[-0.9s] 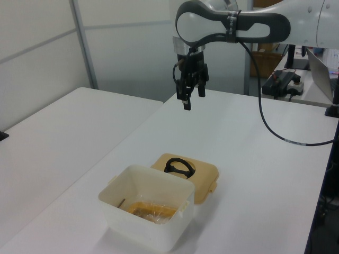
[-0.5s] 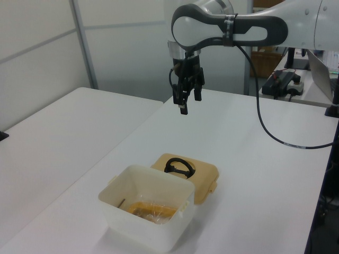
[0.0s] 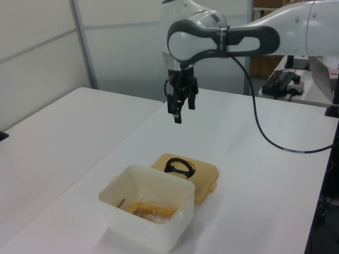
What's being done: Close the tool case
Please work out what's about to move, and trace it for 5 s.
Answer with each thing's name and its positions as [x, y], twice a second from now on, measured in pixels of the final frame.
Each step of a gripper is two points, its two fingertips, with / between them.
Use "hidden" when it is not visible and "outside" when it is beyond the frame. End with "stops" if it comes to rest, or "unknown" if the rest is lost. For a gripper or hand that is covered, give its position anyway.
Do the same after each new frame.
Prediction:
tan case lid with black handle: [181, 178] [181, 178] [181, 178] [181, 178] [181, 178] [183, 170] [182, 152] [177, 143] [165, 152] [155, 162] [147, 179]
gripper: [192, 110]/[179, 123] [184, 136]/[171, 149] [178, 153]/[165, 167] [181, 157]/[169, 171] [181, 165]/[175, 172] [183, 160]/[181, 162] [185, 139]/[183, 141] [180, 126]/[178, 128] [166, 136]/[165, 137] [156, 147]/[154, 148] [148, 161]/[146, 163]

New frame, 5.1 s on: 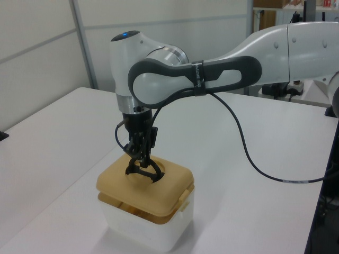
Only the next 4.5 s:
gripper: [147, 164]/[145, 166] [146, 168]/[144, 170] [147, 172]/[144, 175] [151, 165]/[138, 177] [154, 147]/[136, 163] [170, 125]/[152, 139] [188, 108]/[171, 120] [200, 100]/[183, 111] [203, 99]/[186, 110] [204, 99]/[187, 109]

